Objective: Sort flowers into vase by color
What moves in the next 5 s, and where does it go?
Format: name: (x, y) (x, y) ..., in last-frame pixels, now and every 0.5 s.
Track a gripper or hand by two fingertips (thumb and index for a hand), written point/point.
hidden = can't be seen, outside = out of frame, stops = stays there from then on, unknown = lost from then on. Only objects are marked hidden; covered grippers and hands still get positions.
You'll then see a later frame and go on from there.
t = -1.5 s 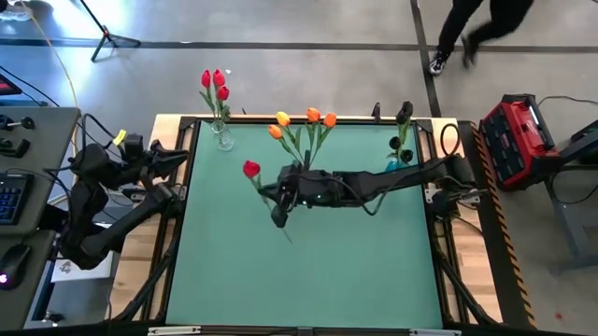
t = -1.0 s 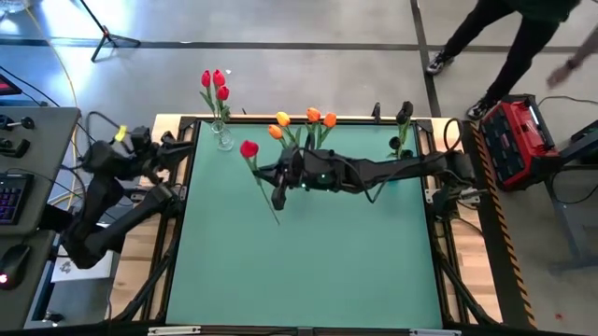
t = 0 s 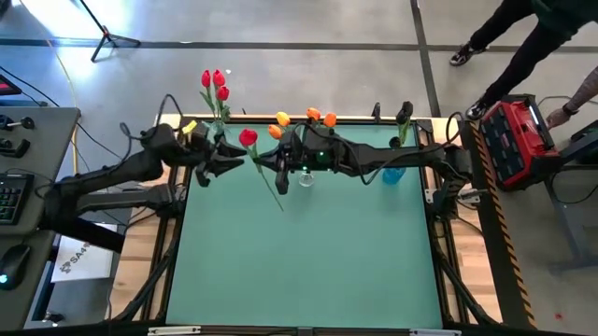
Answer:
red tulip with green stem: (259, 163) (260, 164) (260, 165) (251, 157) (227, 133) (207, 116) (200, 101) (202, 95) (204, 96) (207, 102) (209, 109)
hand on the right: (546, 119)/(545, 128) (546, 119)/(545, 128) (546, 119)/(545, 128) (546, 119)/(545, 127) (545, 117)/(545, 126) (549, 86)/(547, 96) (547, 53)/(544, 64) outside outside outside outside
robot's left gripper: (246, 153)/(243, 161) (255, 153)/(255, 157) (256, 151)/(255, 155) (261, 154)/(261, 156) (225, 124)/(225, 124) (203, 105)/(203, 105) (195, 90)/(195, 90) (199, 80)/(199, 80) (203, 85)/(203, 85) (201, 90)/(206, 92) (192, 89)/(201, 92)
robot's right gripper: (256, 159)/(256, 159) (257, 161)/(257, 161) (258, 162)/(258, 162) (259, 164)/(259, 164) (277, 170)/(281, 162) (282, 174)/(286, 166) (282, 173)/(285, 165) (286, 180)/(289, 172) (285, 177)/(289, 169) (287, 178)/(291, 170) (299, 157)/(304, 148)

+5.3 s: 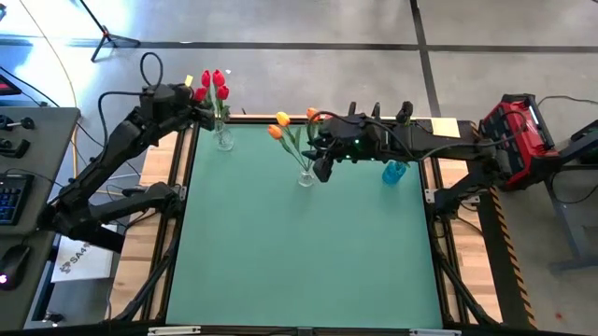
red tulip with green stem: (211, 113) (205, 110) (204, 121) stops
robot's left gripper: (202, 100)/(211, 104) (192, 97)/(204, 101) (202, 97)/(214, 102) (184, 82)/(195, 90) (212, 113)/(213, 120) (224, 147)/(223, 149) (228, 170)/(228, 171) (239, 180)/(239, 180) (245, 187)/(245, 187) (233, 184)/(233, 184) (229, 184)/(229, 184)
robot's right gripper: (304, 152)/(309, 143) (308, 155)/(313, 147) (311, 150)/(316, 141) (323, 142)/(328, 133) (363, 124)/(364, 121) (387, 154)/(387, 154) (403, 166)/(403, 166) (399, 172)/(399, 172) (397, 173)/(397, 173) (397, 172)/(397, 172) (387, 183)/(387, 183)

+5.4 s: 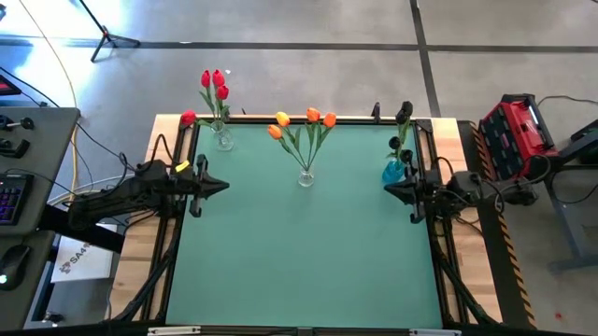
robot's right gripper: (384, 188)/(384, 188) (381, 191)/(381, 191) (378, 193)/(378, 193) (378, 200)/(378, 200) stops

